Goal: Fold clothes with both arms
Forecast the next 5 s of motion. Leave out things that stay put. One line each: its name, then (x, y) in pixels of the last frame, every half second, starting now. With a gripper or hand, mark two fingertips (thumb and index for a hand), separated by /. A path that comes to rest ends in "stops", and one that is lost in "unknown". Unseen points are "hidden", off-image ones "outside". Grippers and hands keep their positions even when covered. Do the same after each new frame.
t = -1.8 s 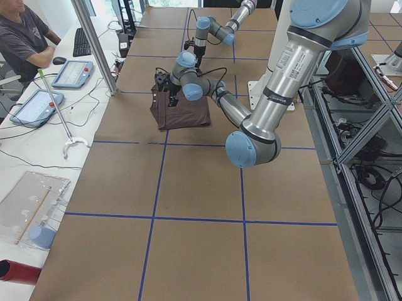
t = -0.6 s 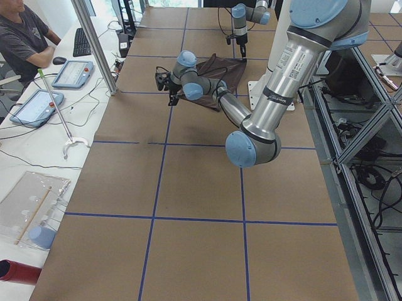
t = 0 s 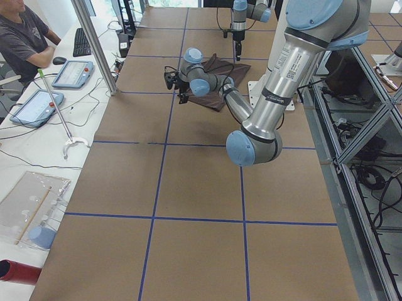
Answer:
dark brown garment: (214, 82) (214, 82) (214, 82) (213, 82) (213, 82) (207, 85) (197, 91) (188, 96) (186, 97) stops
robot's left gripper: (181, 104)/(176, 91) (207, 110)/(200, 99) (221, 113)/(213, 104) (220, 113)/(216, 108) (218, 110)/(218, 109) (206, 112)/(206, 112) (175, 116)/(175, 115) (150, 109)/(150, 109) (145, 103)/(145, 103) (142, 103)/(142, 96) (150, 100)/(150, 88)
robot's right gripper: (238, 61)/(237, 58) (226, 57)/(225, 55) (223, 56)/(222, 54) (222, 56)/(222, 53) (222, 55)/(222, 53) (222, 55)/(222, 53) (223, 55)/(222, 53) (223, 55)/(222, 53) (223, 55)/(223, 53) (224, 57)/(223, 54) (222, 63)/(222, 58)

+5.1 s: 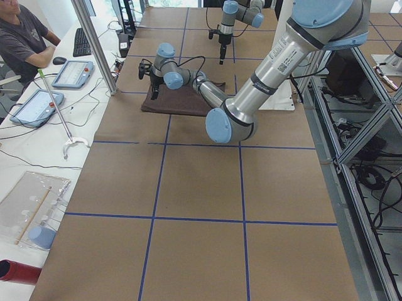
robot's left gripper: (153, 100)/(153, 87) (166, 103)/(167, 90) (170, 105)/(170, 92) (170, 105)/(171, 91) (170, 105)/(171, 91) (171, 103)/(172, 90) (172, 103)/(172, 89) (173, 103)/(173, 89) (183, 105)/(181, 92) (208, 111)/(203, 99) (217, 118)/(211, 107)
robot's right gripper: (221, 65)/(221, 59) (217, 77)/(217, 69) (218, 87)/(218, 77) (222, 88)/(221, 78) (223, 87)/(222, 77) (222, 86)/(221, 76) (219, 83)/(218, 72) (218, 73)/(217, 63) (215, 68)/(214, 59) stops

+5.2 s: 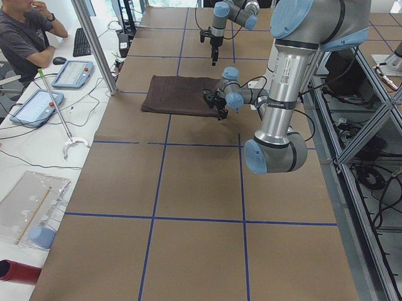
robot's left gripper: (219, 120)/(212, 109) (222, 119)/(215, 109) (220, 115)/(218, 111) (221, 116)/(219, 113) (222, 114)/(222, 114) (223, 110)/(223, 109) stops
robot's right gripper: (214, 66)/(213, 58) (213, 66)/(213, 58) (214, 65)/(213, 58) (214, 65)/(213, 58) (214, 66)/(214, 58) (218, 71)/(222, 64) (214, 77)/(223, 72) (215, 84)/(223, 79) (219, 86)/(227, 81) stops

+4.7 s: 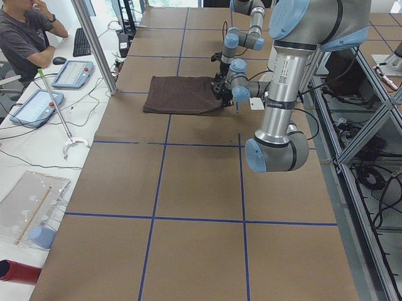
dark brown garment: (186, 96) (186, 96) (186, 96) (186, 96) (186, 96) (189, 96) (193, 96) (198, 96) (197, 96) (192, 96) (188, 98)
robot's left gripper: (223, 106)/(223, 106) (223, 107)/(223, 106) (223, 107)/(223, 106) (223, 107)/(223, 106) (223, 107)/(223, 106) (223, 107)/(222, 106) (226, 104)/(225, 104) (240, 95)/(240, 95) (225, 86)/(225, 85) (193, 90)/(193, 89) (184, 98)/(184, 97)
robot's right gripper: (218, 86)/(226, 81) (219, 87)/(227, 81) (219, 87)/(227, 82) (218, 86)/(225, 82) (219, 86)/(222, 84) (220, 85)/(220, 85) (223, 81)/(223, 81) (230, 78)/(230, 78) (216, 73)/(216, 73) (191, 75)/(192, 75) (180, 78)/(180, 78)

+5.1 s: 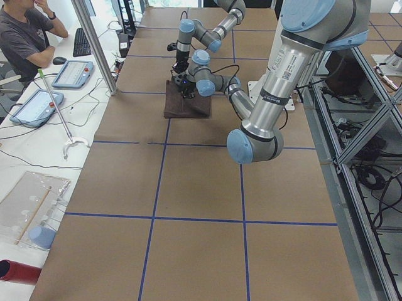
dark brown garment: (188, 98) (184, 98) (180, 98) (176, 98) stops
person's hand with wristwatch: (35, 5)/(32, 1) (35, 5)/(32, 1) (35, 5)/(31, 1) (35, 5)/(31, 1) (37, 6)/(35, 1) (37, 6)/(35, 1) (37, 5)/(36, 0) (36, 5)/(35, 0) (35, 5)/(33, 0) (33, 4)/(31, 0) (35, 20)/(34, 20)
robot's left gripper: (183, 98)/(183, 97) (156, 110)/(155, 108) (149, 117)/(144, 105) (156, 110)/(152, 96) (158, 108)/(155, 94) stops
robot's right gripper: (179, 79)/(179, 79) (165, 78)/(166, 77) (154, 70)/(162, 66) (162, 75)/(170, 70) (175, 82)/(180, 76) (177, 85)/(181, 79) (176, 85)/(180, 80) (177, 85)/(180, 82) (179, 86)/(181, 83) stops

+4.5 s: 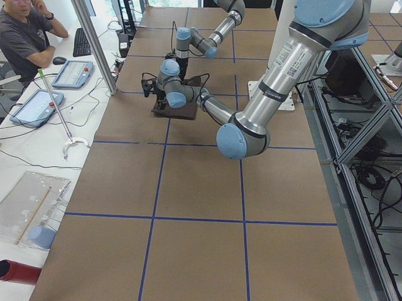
person's hand with wristwatch: (33, 4)/(31, 0) (35, 22)/(34, 22) (37, 39)/(37, 43) (39, 48)/(39, 54) (41, 49)/(40, 55) (43, 50)/(41, 55) (45, 50)/(42, 55) (46, 50)/(42, 55) outside outside outside
robot's left gripper: (158, 109)/(155, 95) (158, 108)/(154, 94) (158, 108)/(154, 94) (157, 108)/(154, 94) (156, 107)/(153, 93) (151, 108)/(148, 93) (136, 123)/(140, 108) (128, 156)/(142, 142) (145, 178)/(158, 161) (160, 217)/(170, 197) (162, 220)/(172, 200)
robot's right gripper: (180, 86)/(182, 83) (181, 85)/(181, 85) (177, 82)/(177, 82) (167, 75)/(167, 75) (163, 73)/(163, 73) (158, 61)/(161, 58) (167, 30)/(168, 25) (186, 10)/(186, 6) (201, 0)/outside outside (202, 1)/outside

